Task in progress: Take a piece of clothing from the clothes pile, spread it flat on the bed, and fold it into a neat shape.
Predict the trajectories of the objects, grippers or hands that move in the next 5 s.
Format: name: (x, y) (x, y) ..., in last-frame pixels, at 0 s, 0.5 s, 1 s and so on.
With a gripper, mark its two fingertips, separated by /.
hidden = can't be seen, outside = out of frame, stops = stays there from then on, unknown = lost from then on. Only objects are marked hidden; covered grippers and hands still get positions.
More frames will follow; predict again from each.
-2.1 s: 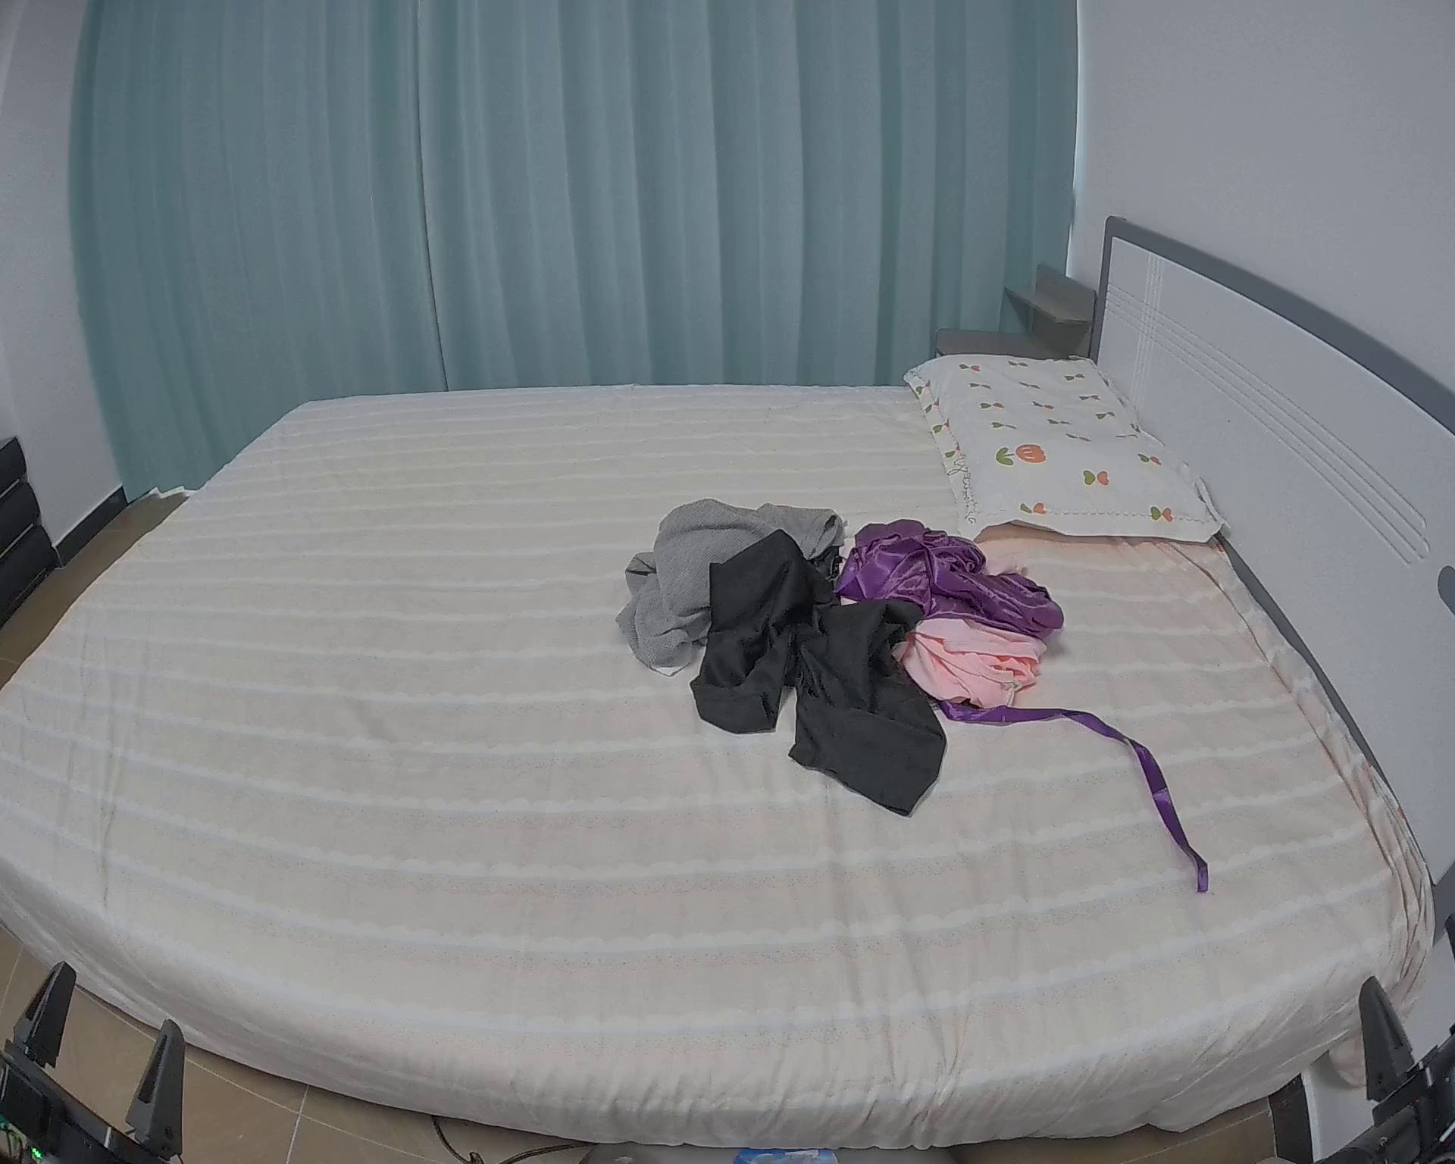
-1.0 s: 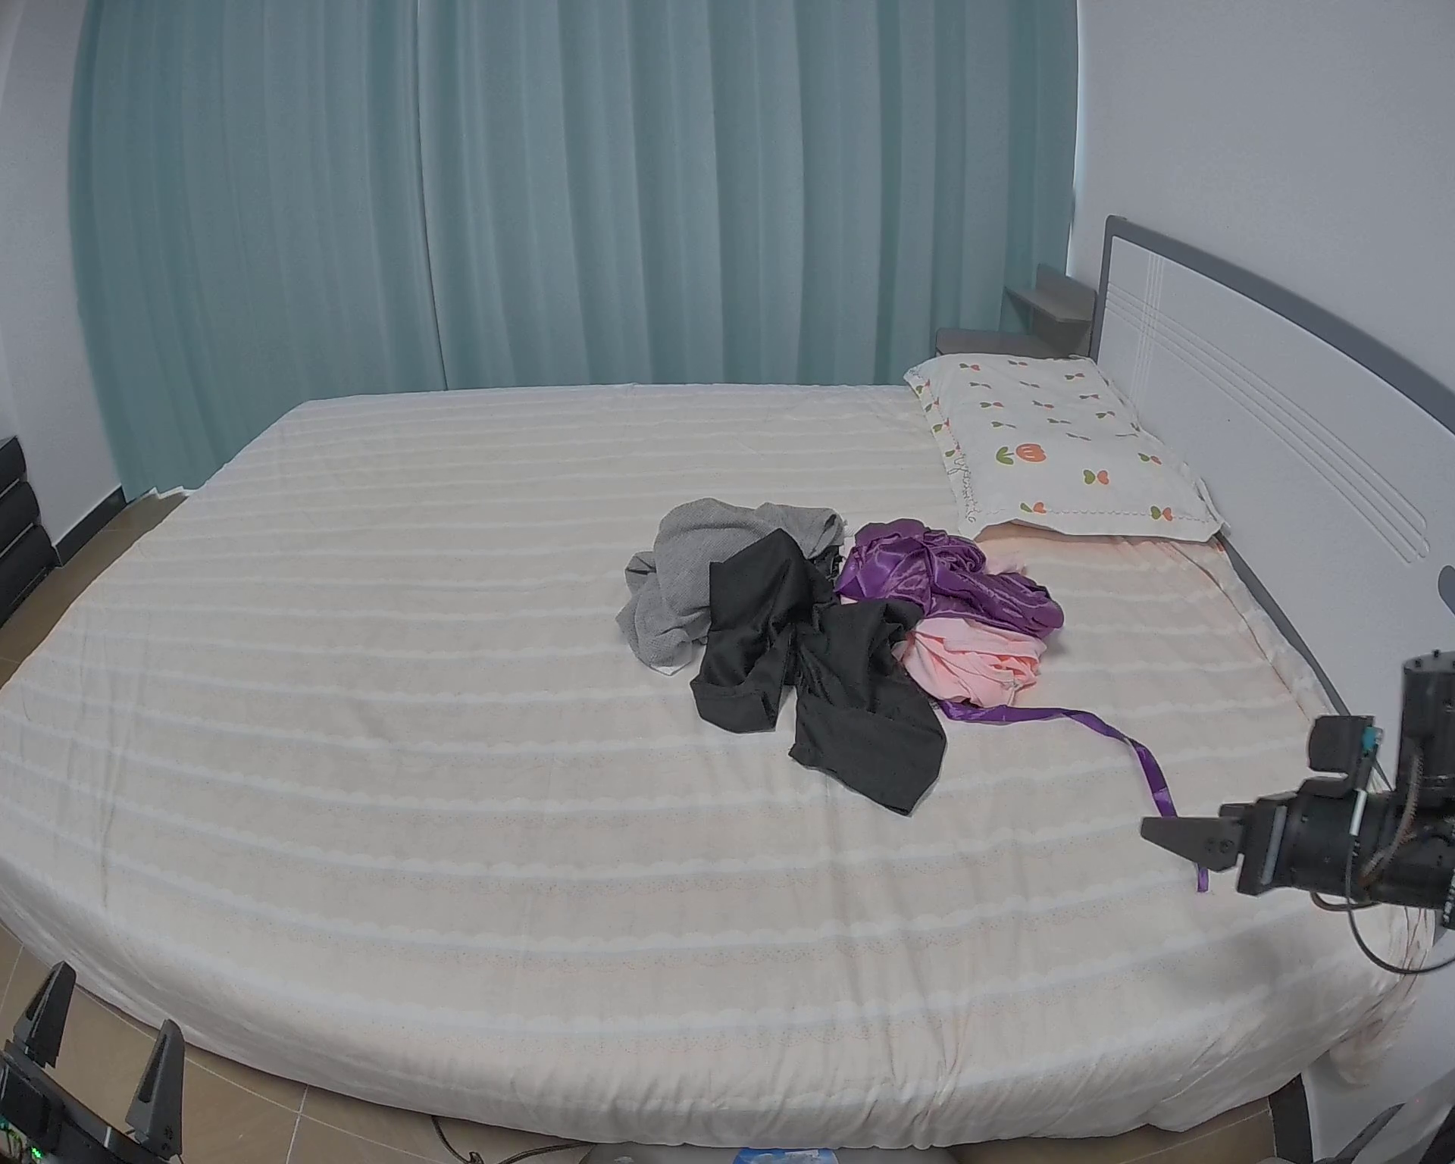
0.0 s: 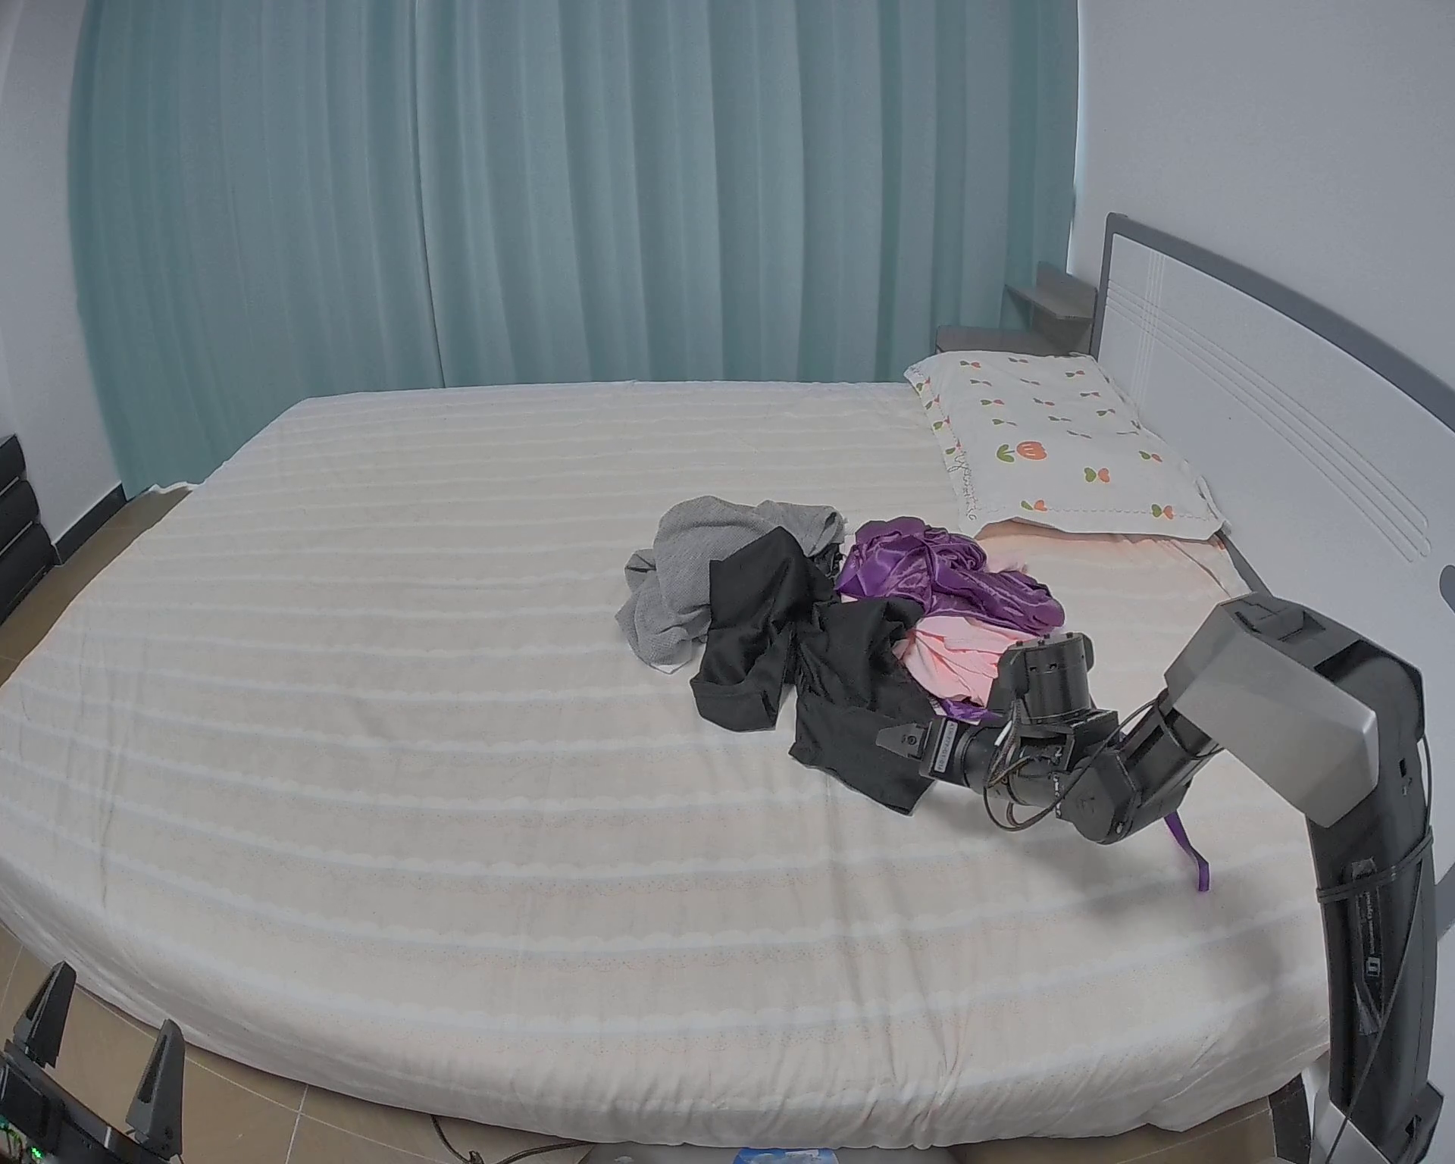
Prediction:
black T-shirt: (818, 668) (818, 668) (815, 669) (815, 661) (845, 665) (894, 677) (908, 685) stops
robot's left gripper: (73, 969)/(174, 1026) (73, 969)/(174, 1026) (73, 969)/(174, 1026) (73, 969)/(174, 1026) (75, 969)/(177, 1028) (41, 914)/(144, 1000) (202, 858)/(300, 950) (393, 855)/(495, 914) (586, 834)/(697, 868) (679, 796)/(783, 813) (703, 764)/(775, 769)
robot's right gripper: (884, 739)/(961, 763) (852, 760)/(928, 784) (874, 774)/(881, 776) (900, 747)/(904, 750) (961, 605)/(965, 608) (1008, 489)/(1010, 494) (1005, 477)/(1007, 482) (989, 492)/(991, 497) (985, 485)/(987, 489) (979, 470)/(982, 474) (1002, 449)/(1004, 454)

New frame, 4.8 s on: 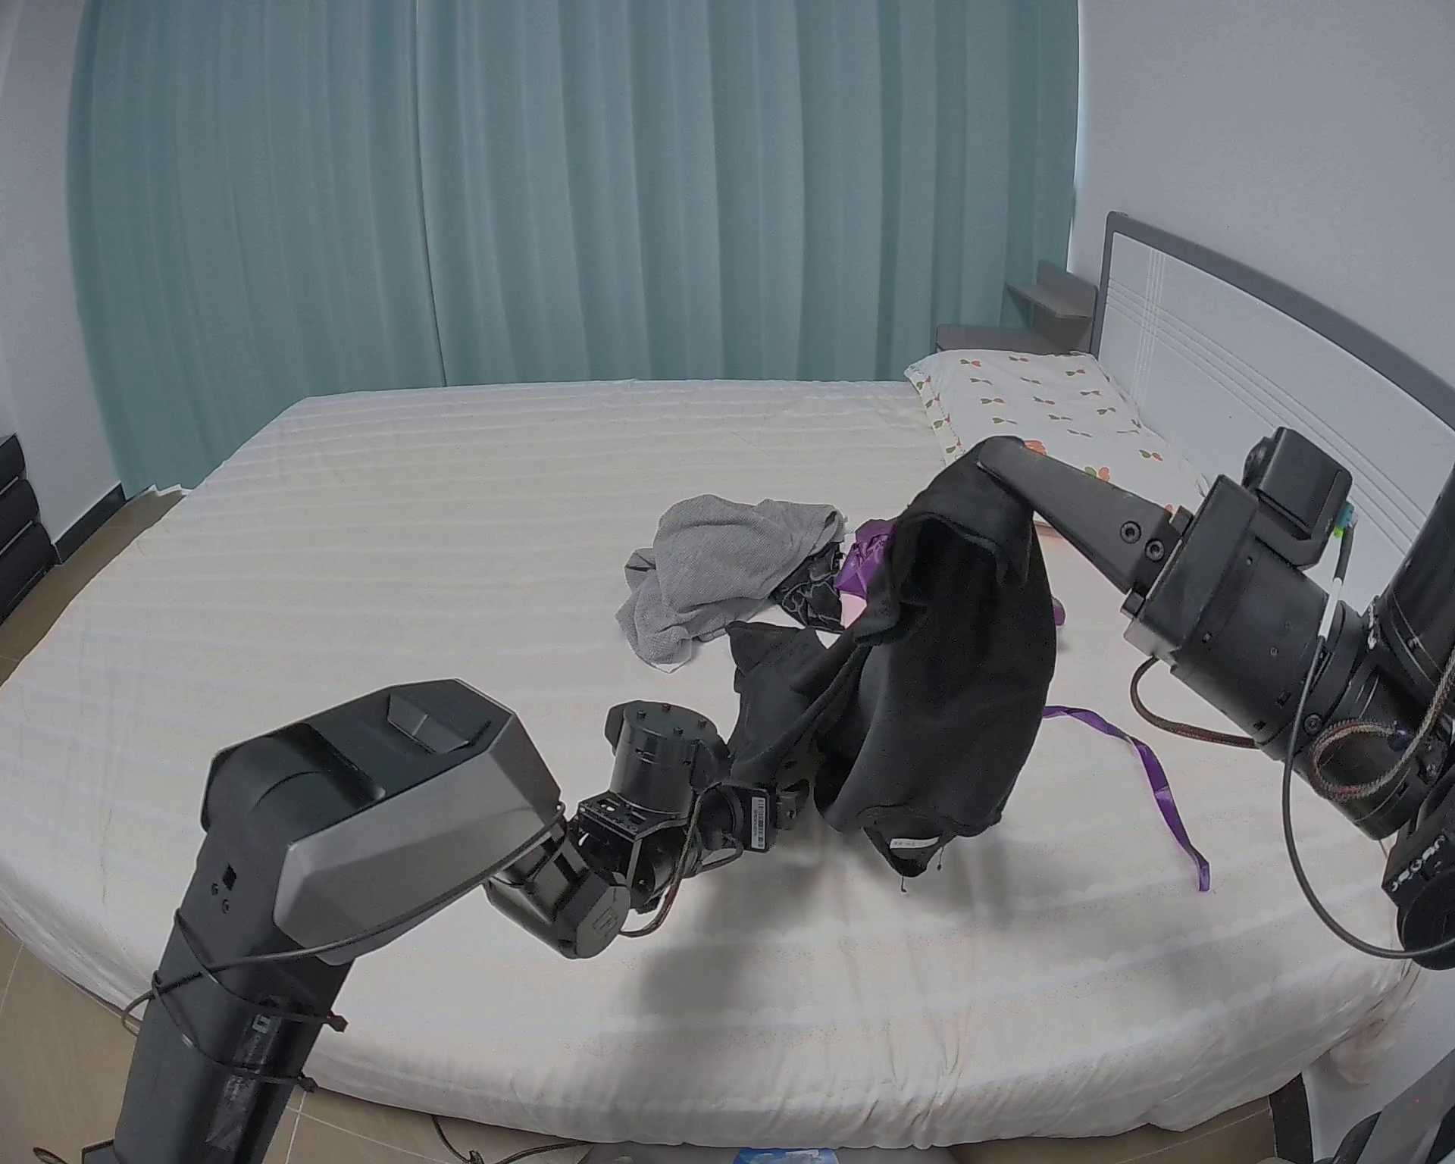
black T-shirt: (907, 675) (901, 696) (877, 724) (841, 755) (805, 787) (791, 786) (793, 783) (818, 785) (835, 792) stops
robot's left gripper: (697, 774)/(796, 785) (687, 767)/(694, 767) (609, 641)/(616, 638) (534, 635)/(541, 631) (554, 765)/(561, 761) (556, 803)/(563, 799) (555, 792)/(561, 788) (540, 766)/(547, 762) (523, 743)/(530, 738) (518, 733)/(525, 729) (516, 731)/(522, 726)
robot's right gripper: (993, 454)/(995, 458) (1008, 455)/(1010, 460) (1001, 388)/(1004, 392) (981, 514)/(985, 518) (963, 648)/(967, 651) (954, 676)/(958, 679) (947, 689)/(951, 692) (965, 671)/(969, 674) (980, 627)/(985, 629) stops

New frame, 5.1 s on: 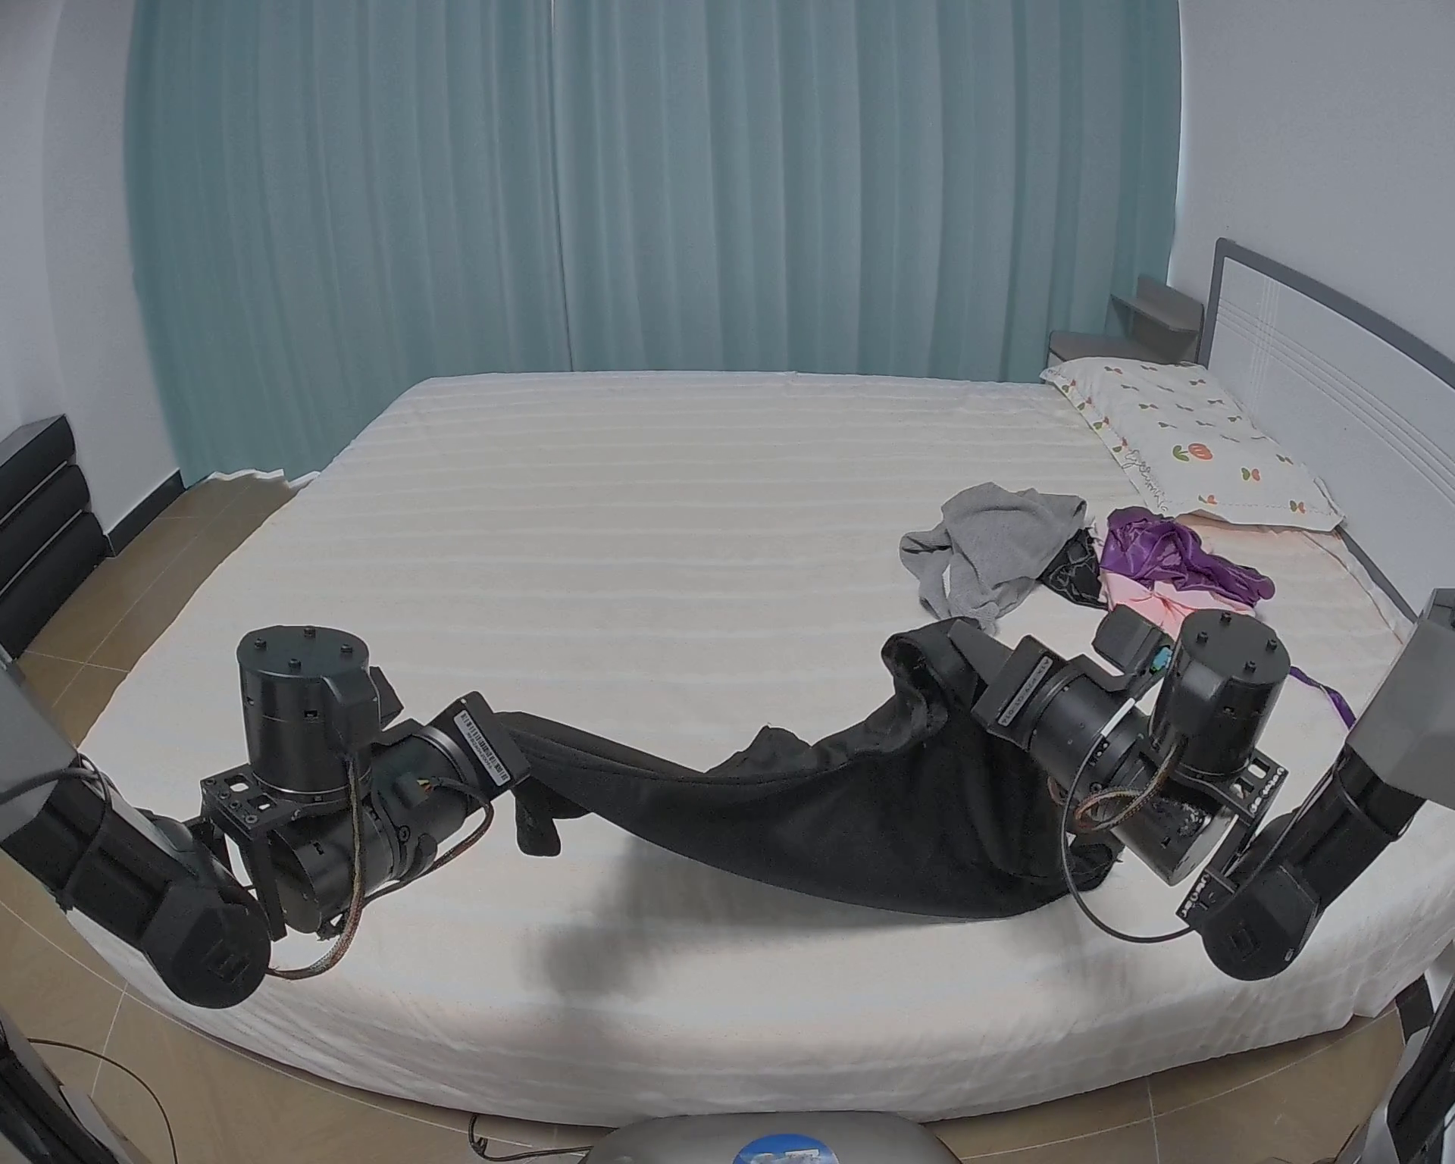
black T-shirt: (839, 798) (842, 817) (853, 808) (868, 743) (860, 693) (838, 748) (830, 793) (826, 822) (825, 846) stops
robot's left gripper: (515, 732)/(521, 727) (525, 766)/(531, 761) (517, 792)/(524, 788) (448, 668)/(455, 663) (498, 548)/(505, 541) (553, 574)/(559, 569) (584, 655)/(590, 651) (589, 671)/(594, 668) (578, 707)/(630, 676) (534, 686)/(611, 634) (528, 761)/(609, 714)
robot's right gripper: (958, 634)/(963, 637) (983, 690)/(988, 693) (1057, 681)/(1061, 684) (1152, 456)/(1154, 460) (1098, 377)/(1102, 381) (1022, 470)/(1027, 473) (1002, 568)/(1006, 570) (993, 596)/(997, 599) (969, 629)/(999, 645) (1003, 569)/(1064, 613) (1004, 678)/(1063, 720)

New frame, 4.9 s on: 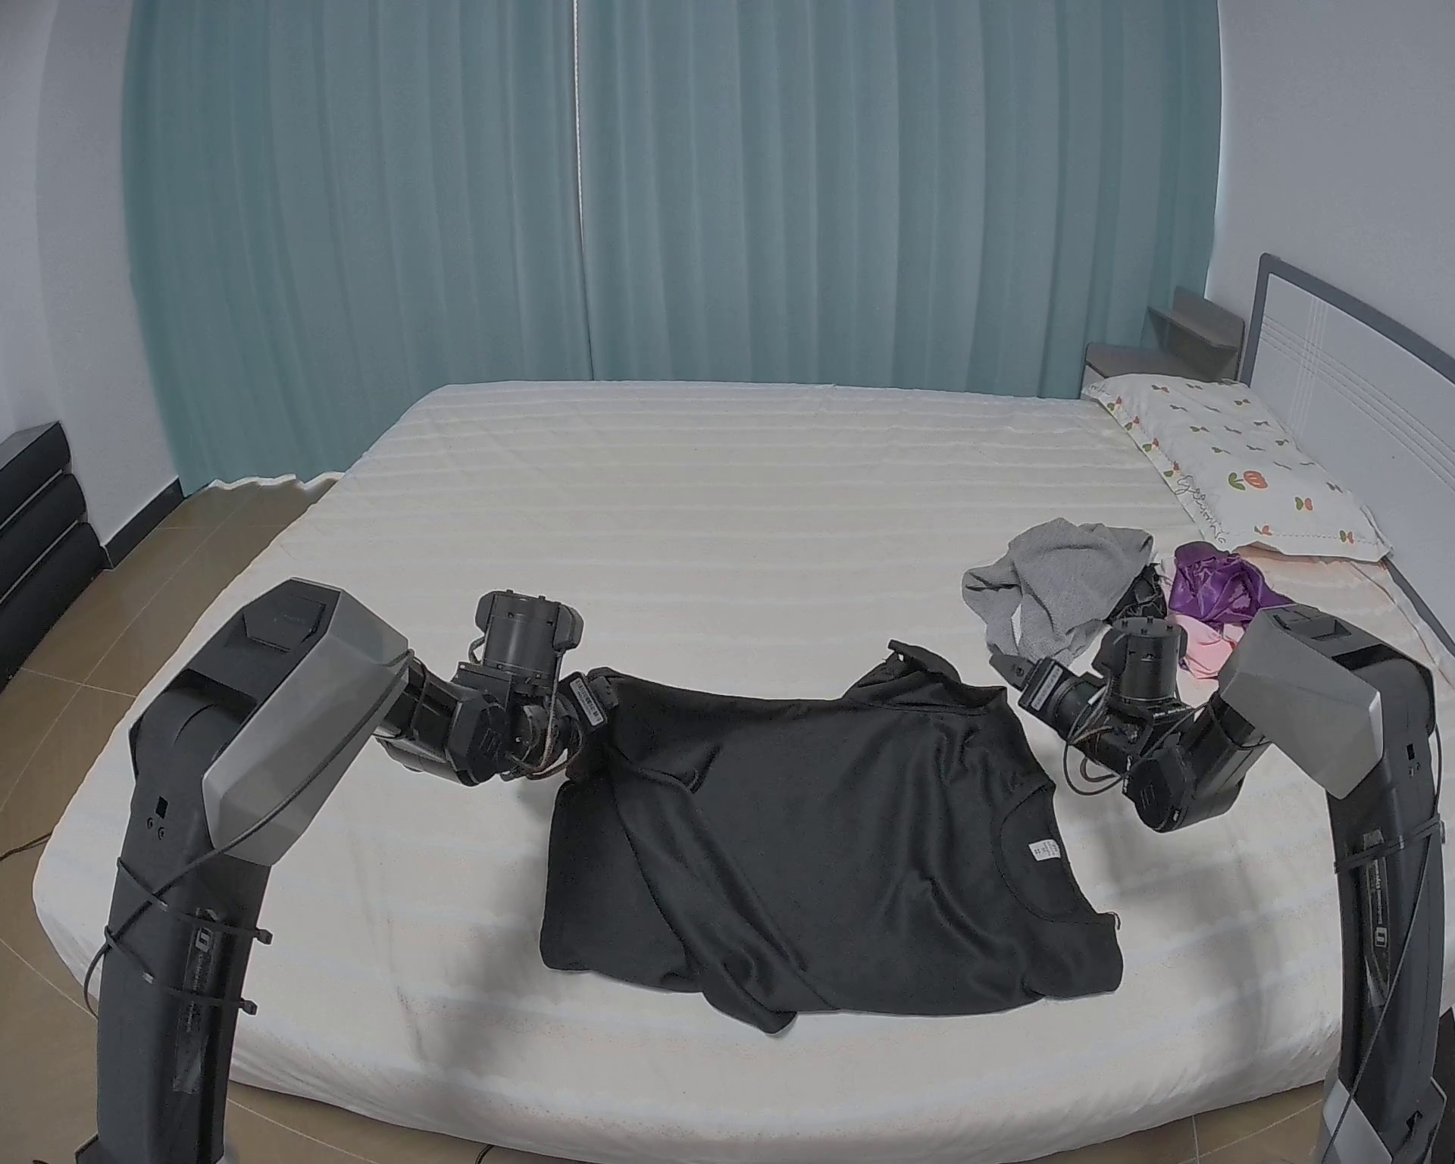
black T-shirt: (827, 848) (832, 853) (832, 852) (832, 851) (832, 846) (833, 835) (834, 834) (834, 834) (831, 803) (826, 794) (815, 795)
robot's left gripper: (525, 748)/(605, 701) (533, 807)/(609, 747) (517, 755)/(579, 679) (503, 802)/(568, 728) (507, 779)/(560, 694) (498, 733)/(539, 645) (500, 763)/(543, 675) (493, 812)/(541, 721) (502, 879)/(555, 789) (505, 887)/(559, 797) (493, 889)/(558, 808)
robot's right gripper: (1003, 662)/(1062, 704) (994, 694)/(1057, 730) (963, 686)/(1028, 718) (954, 683)/(1019, 715) (981, 686)/(985, 688) (1023, 620)/(1026, 622) (999, 634)/(1055, 682) (1025, 716)/(1082, 766) (1052, 781)/(1098, 842) (1044, 812)/(1089, 874) (1036, 820)/(1083, 880)

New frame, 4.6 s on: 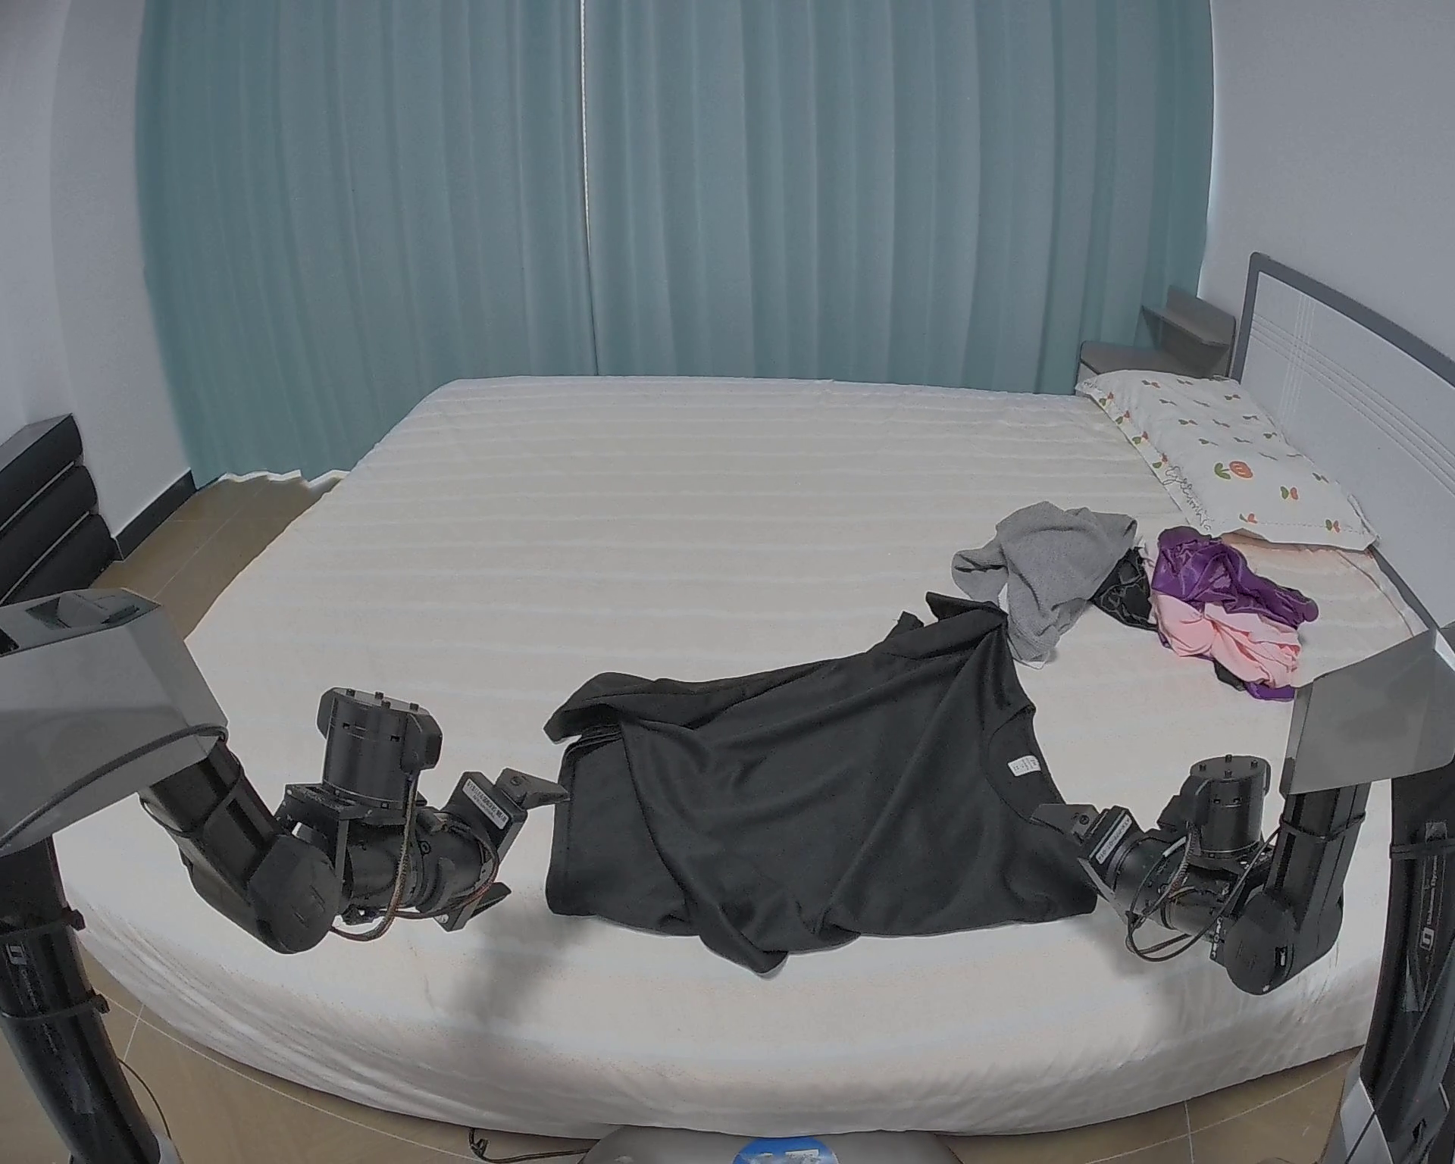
black T-shirt: (825, 793) (812, 796) (799, 798) (787, 800) (782, 805) (775, 805) (768, 793) stops
robot's left gripper: (506, 888)/(562, 798) (485, 893)/(555, 818) (499, 918)/(581, 860) (522, 903)/(528, 900) (486, 878)/(491, 874) (458, 845)/(463, 841) (455, 815)/(459, 810) (454, 822)/(457, 818) (454, 835)/(458, 831) stops
robot's right gripper: (1043, 813)/(1089, 875) (1034, 822)/(1082, 882) (1030, 831)/(1080, 889) (1021, 854)/(1078, 901) (1004, 871)/(1062, 907) (1035, 838)/(1039, 840) (1024, 736)/(1028, 739) (969, 708)/(1014, 745) (990, 758)/(1049, 805) (959, 822)/(1025, 856) (935, 824)/(1004, 851)

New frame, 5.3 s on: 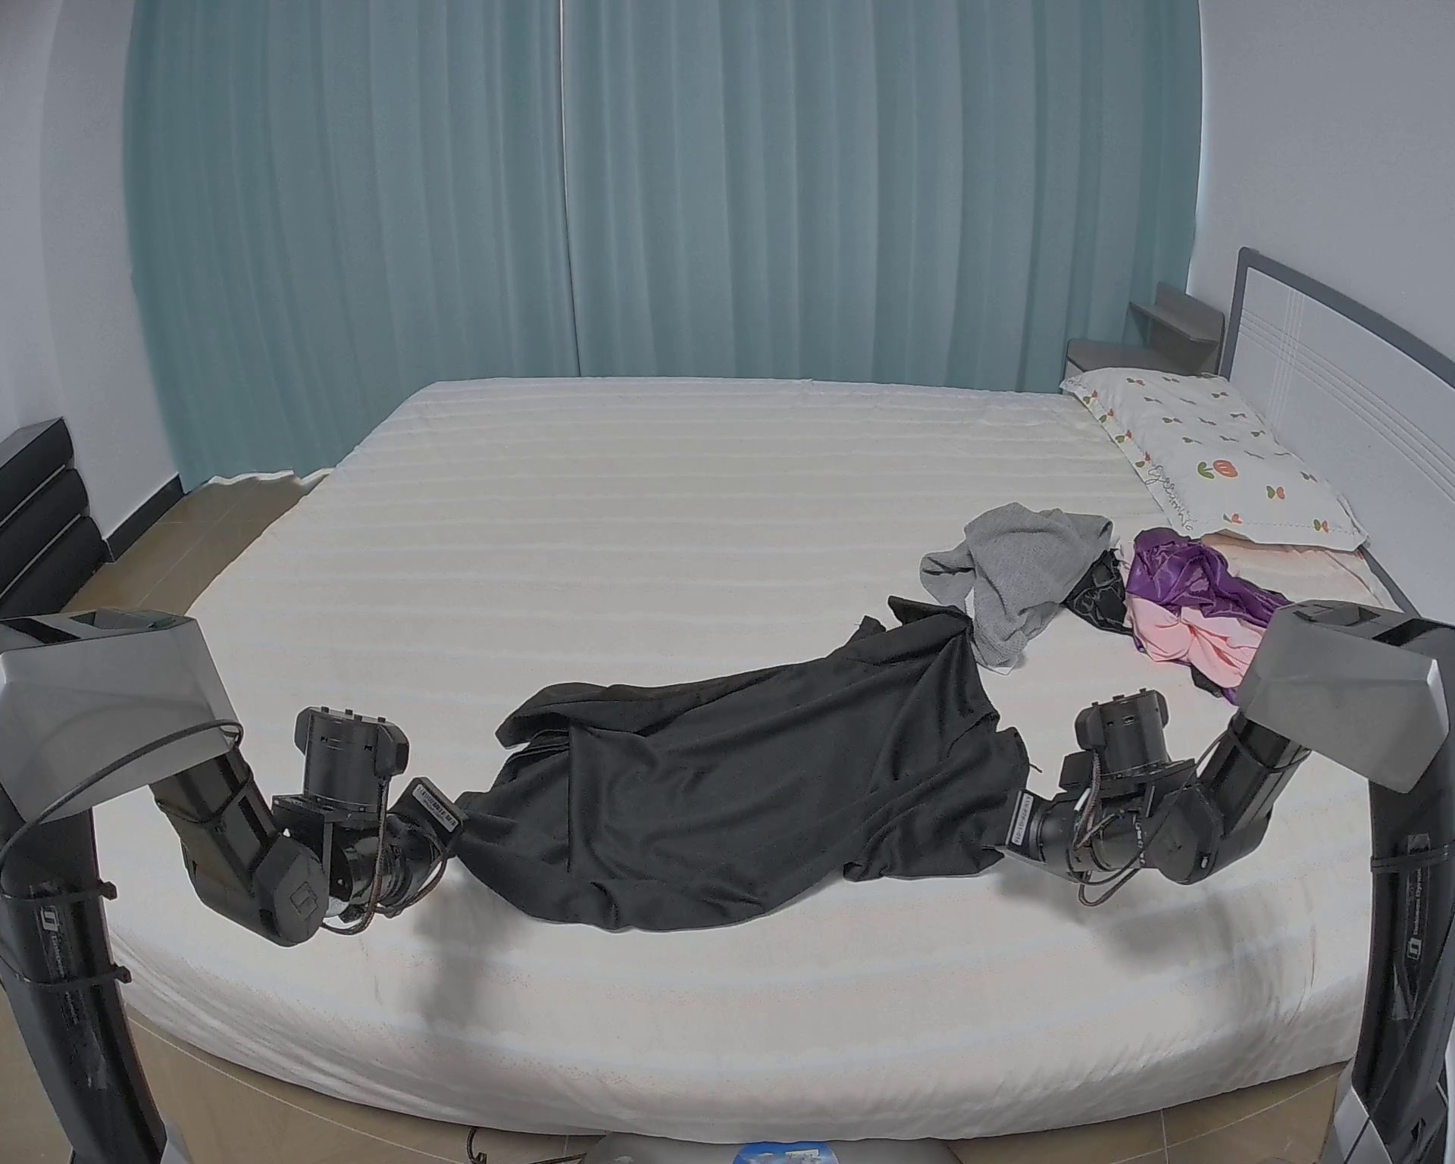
black T-shirt: (762, 784) (782, 803) (791, 830) (794, 849) (797, 868) (800, 887) (800, 887) (800, 902) stops
robot's left gripper: (448, 840)/(451, 835) (433, 841)/(437, 837) (408, 892)/(413, 888) (404, 964)/(410, 961) (414, 989)/(421, 987) (396, 1004)/(494, 972) (417, 953)/(505, 899) (433, 934)/(513, 869) (454, 841)/(525, 770) (469, 781)/(534, 714) (453, 805)/(519, 744)
robot's right gripper: (986, 841)/(990, 843) (1061, 889)/(1064, 891) (1118, 949)/(1121, 951) (1152, 986)/(1155, 987) (1146, 1029)/(1150, 1030) (1093, 991)/(1153, 1000) (1077, 921)/(1138, 942) (1031, 864)/(1083, 914) (1021, 867)/(1068, 924) (1010, 881)/(1058, 936) (1006, 886)/(1054, 939)

